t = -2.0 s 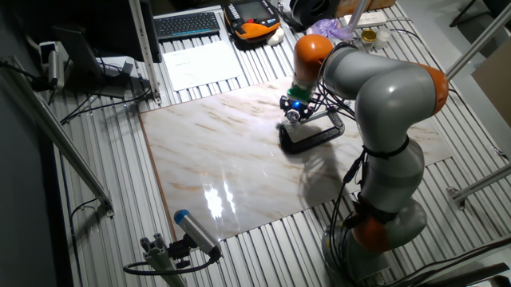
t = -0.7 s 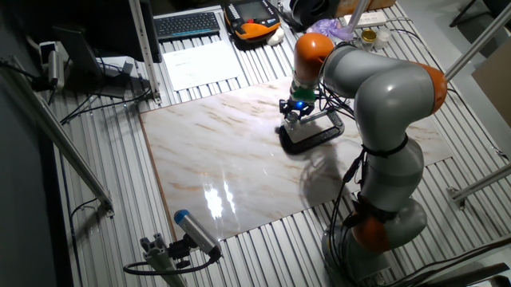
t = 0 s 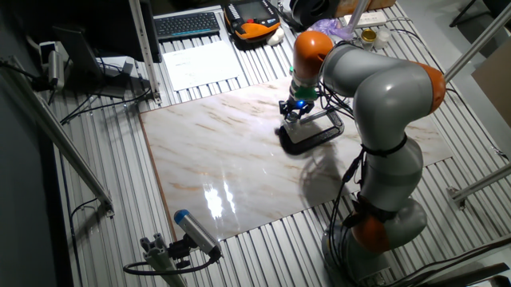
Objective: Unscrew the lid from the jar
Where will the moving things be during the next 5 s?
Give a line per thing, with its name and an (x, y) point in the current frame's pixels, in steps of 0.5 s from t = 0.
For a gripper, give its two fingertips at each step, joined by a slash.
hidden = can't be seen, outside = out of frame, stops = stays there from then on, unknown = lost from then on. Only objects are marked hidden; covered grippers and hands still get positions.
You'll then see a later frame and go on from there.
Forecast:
gripper: (285, 117)/(297, 117) (285, 118)/(297, 116) (286, 118)/(297, 116) (285, 118)/(297, 116) (285, 118)/(296, 116) (285, 119)/(296, 116) (285, 119)/(295, 115) (285, 119)/(295, 116) (282, 117)/(299, 114) (282, 107)/(302, 106) (287, 108)/(303, 110)

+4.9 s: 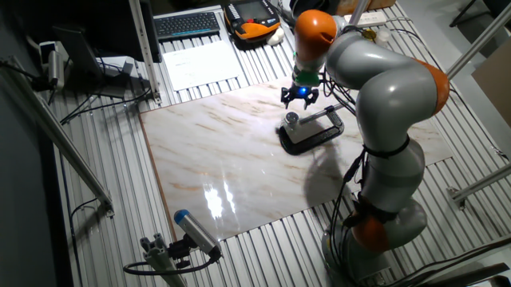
gripper: (286, 107)/(303, 108) (287, 109)/(303, 113) (288, 109)/(303, 115) (289, 108)/(302, 116) (293, 109)/(298, 114) (293, 109)/(298, 114) (293, 107)/(298, 116) (293, 106)/(299, 120) (294, 108)/(297, 122) (293, 108)/(294, 123) (292, 108)/(293, 122)

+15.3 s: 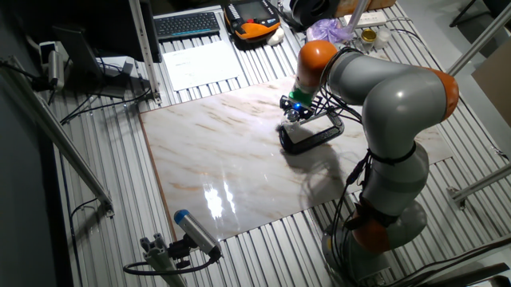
silver jar lid: (292, 116) (293, 114) (288, 114) (284, 113) (279, 113) (272, 116) (270, 118) (267, 121) (266, 122) (265, 125) (264, 127)
gripper: (285, 113)/(296, 118) (286, 112)/(297, 117) (284, 109)/(295, 114) (280, 109)/(291, 114) (272, 111)/(283, 117) (265, 114)/(276, 120) (262, 117)/(273, 123) (261, 118)/(271, 125) (259, 120)/(269, 127) (259, 122)/(268, 129) (258, 124)/(268, 131)

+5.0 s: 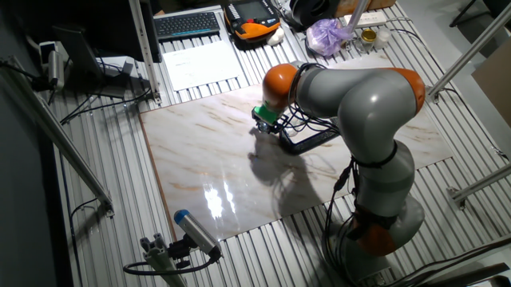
gripper: (258, 124)/(268, 131) (258, 125)/(268, 132) (258, 126)/(267, 133) (258, 126)/(267, 133) (258, 126)/(267, 133) (256, 123)/(270, 135) (256, 121)/(270, 132) (260, 123)/(268, 129) (265, 123)/(267, 124) (269, 119)/(269, 119) (272, 114)/(272, 114)

